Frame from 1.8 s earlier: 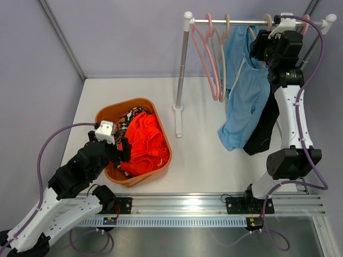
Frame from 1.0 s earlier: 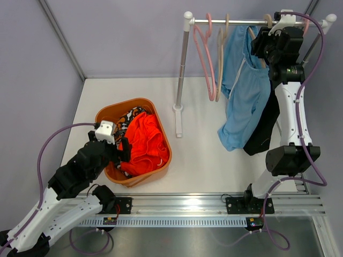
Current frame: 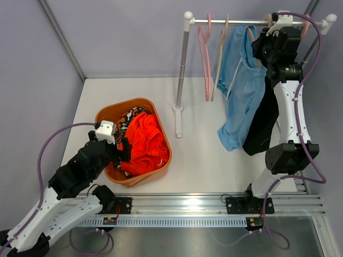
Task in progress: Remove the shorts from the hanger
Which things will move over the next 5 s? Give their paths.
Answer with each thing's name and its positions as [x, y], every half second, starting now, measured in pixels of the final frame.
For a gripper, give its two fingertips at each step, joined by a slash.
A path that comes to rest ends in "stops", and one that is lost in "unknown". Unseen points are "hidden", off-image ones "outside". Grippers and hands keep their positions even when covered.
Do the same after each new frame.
light blue shorts: [242, 88] [246, 95] [245, 110] [224, 156] [217, 162] [217, 162] [215, 158] [214, 158] [212, 157] [212, 158] [214, 162]
beige hanger: [258, 57] [263, 67] [261, 86] [228, 137] [218, 144] [217, 142] [214, 139] [213, 139] [211, 137] [210, 135] [208, 130]
robot's left gripper: [111, 141]/[132, 145] [111, 141]/[132, 145] [117, 140]/[137, 145] [137, 137]/[155, 143] [171, 126]/[190, 133] [187, 128]/[203, 133] [192, 120]/[192, 120] [185, 115]/[185, 115] [186, 121]/[186, 121] [178, 118]/[178, 118] [193, 137]/[193, 137]
robot's right gripper: [253, 44]/[255, 44] [259, 40]/[261, 40] [258, 76]/[260, 76] [221, 132]/[223, 131] [207, 139]/[209, 139] [209, 135]/[211, 135] [208, 134]/[210, 133] [210, 133]/[211, 133] [209, 134]/[211, 134] [208, 131]/[210, 131] [207, 127]/[209, 126]

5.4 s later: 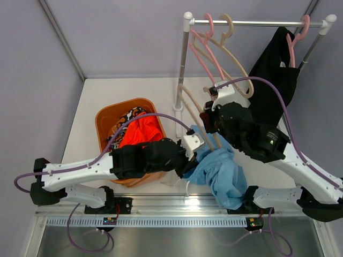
light blue shorts: [216, 169] [200, 170] [139, 104] [109, 105] [124, 115] [133, 127] [133, 143] stops
beige hanger: [204, 121] [209, 113] [217, 113] [220, 114] [224, 116] [231, 121] [242, 126] [258, 107] [260, 94] [256, 73] [251, 63]
robot's left gripper: [199, 164]/[199, 164] [190, 147]/[190, 147] [113, 42]/[113, 42] [83, 42]/[83, 42] [118, 57]/[118, 57] [121, 85]/[121, 85] [133, 139]/[141, 138] [130, 134]/[148, 134] [128, 135]/[147, 137] [127, 141]/[145, 144] [128, 143]/[145, 146]
robot's right gripper: [201, 114]/[203, 113] [207, 98]/[209, 97] [215, 99]/[217, 98] [219, 99]/[221, 99] [223, 101]/[225, 101] [225, 105]/[228, 105] [237, 111]/[239, 111] [283, 93]/[286, 93] [260, 78]/[263, 78] [259, 58]/[261, 58] [248, 46]/[249, 46]

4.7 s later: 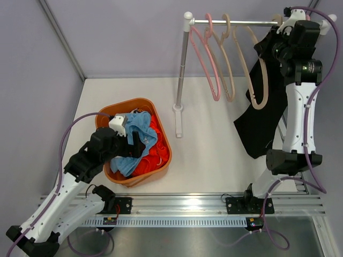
beige hanger: [255, 64] [249, 62] [243, 60] [237, 59] [235, 60] [231, 59] [229, 58] [226, 56] [228, 58] [225, 56] [227, 57]
black shorts: [268, 94] [268, 94] [268, 94] [268, 94] [268, 94] [268, 94] [268, 93] [270, 91] [267, 91] [264, 92] [261, 89]
pink hanger: [292, 58] [292, 58] [292, 58] [292, 58] [292, 58] [292, 58] [292, 57] [293, 57] [290, 57] [288, 57] [284, 55]
robot's right gripper: [256, 47]/[257, 47] [245, 46]/[246, 46] [221, 46]/[223, 45] [228, 47]/[233, 47] [231, 49]/[243, 49] [287, 40]/[306, 46] [292, 43]/[305, 50] [291, 43]/[300, 47] [282, 41]/[291, 44] [282, 44]/[290, 47] [287, 47]/[288, 47]

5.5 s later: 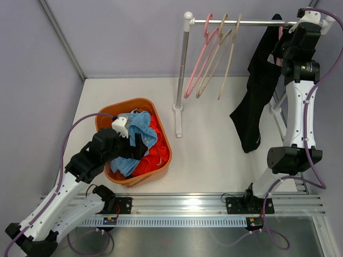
beige hanger: [230, 58] [232, 59] [233, 60] [235, 60] [236, 59] [236, 60] [236, 59] stops
black shorts: [259, 86] [249, 106] [240, 134] [232, 157] [228, 161] [216, 165] [212, 164] [210, 164] [210, 163] [211, 164] [214, 171]
pink hanger: [280, 52] [269, 78] [256, 109] [244, 135] [235, 144] [216, 149] [206, 139] [204, 139] [204, 140] [207, 141] [208, 138]
robot's left gripper: [130, 143]/[147, 148] [130, 143]/[147, 148] [132, 144]/[149, 149] [136, 145]/[153, 150] [155, 136]/[172, 144] [167, 126]/[185, 134] [174, 129]/[192, 137] [176, 127]/[185, 129] [174, 117]/[174, 117] [173, 117]/[173, 117] [178, 126]/[178, 126]
robot's right gripper: [279, 44]/[280, 44] [273, 54]/[274, 55] [258, 105]/[259, 105] [240, 127]/[241, 127] [229, 138]/[230, 138] [210, 149]/[210, 148] [200, 135]/[201, 135] [197, 136]/[198, 136] [202, 138]/[203, 138] [208, 138]/[209, 137] [211, 134]/[212, 133]

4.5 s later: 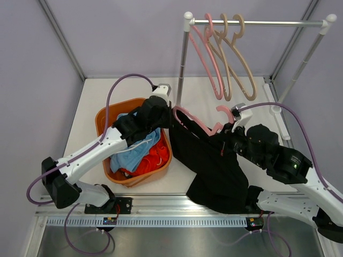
black shorts: [211, 164] [214, 171] [213, 173] [193, 148] [148, 121] [126, 117] [140, 136] [145, 140] stops
pink hanger: [207, 141] [208, 138] [210, 135] [217, 128] [221, 126] [221, 128] [227, 131] [239, 131] [250, 126] [271, 113] [277, 99]
orange laundry basket: [134, 142] [134, 142] [134, 142] [134, 142] [134, 142] [134, 142] [134, 142] [139, 140] stops
robot's left gripper: [173, 117]/[173, 117] [179, 126]/[179, 126] [200, 175]/[200, 175] [191, 155]/[191, 155] [93, 54]/[93, 54] [119, 77]/[119, 77] [118, 109]/[118, 109] [138, 146]/[138, 146] [131, 142]/[142, 133] [114, 124]/[131, 118] [114, 126]/[132, 124]
robot's right gripper: [208, 138]/[209, 137] [211, 134]/[212, 133] [205, 127]/[207, 126] [218, 112]/[219, 112] [222, 116]/[223, 116] [218, 118]/[220, 118] [224, 121]/[226, 121] [238, 119]/[240, 119] [248, 118]/[250, 118] [273, 103]/[275, 103] [289, 85]/[291, 86]

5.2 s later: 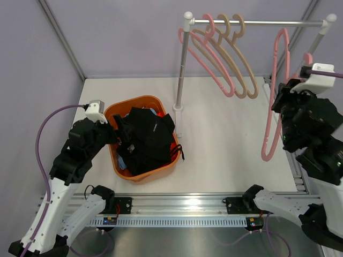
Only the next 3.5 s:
beige hanger: [238, 59] [235, 59] [236, 60] [232, 60] [229, 60] [230, 60] [227, 57] [228, 59]
pink hanger: [280, 93] [257, 98] [252, 85] [250, 66] [250, 60] [254, 61] [254, 57] [246, 56]
robot's left gripper: [114, 127]/[133, 126] [113, 134]/[132, 134] [113, 138]/[132, 139] stops
robot's right gripper: [281, 83]/[283, 84] [256, 86]/[258, 86] [247, 79]/[249, 79] [251, 51]/[253, 51] [246, 47]/[247, 47] [240, 51]/[261, 55] [244, 80]/[265, 84] [233, 114]/[250, 118]

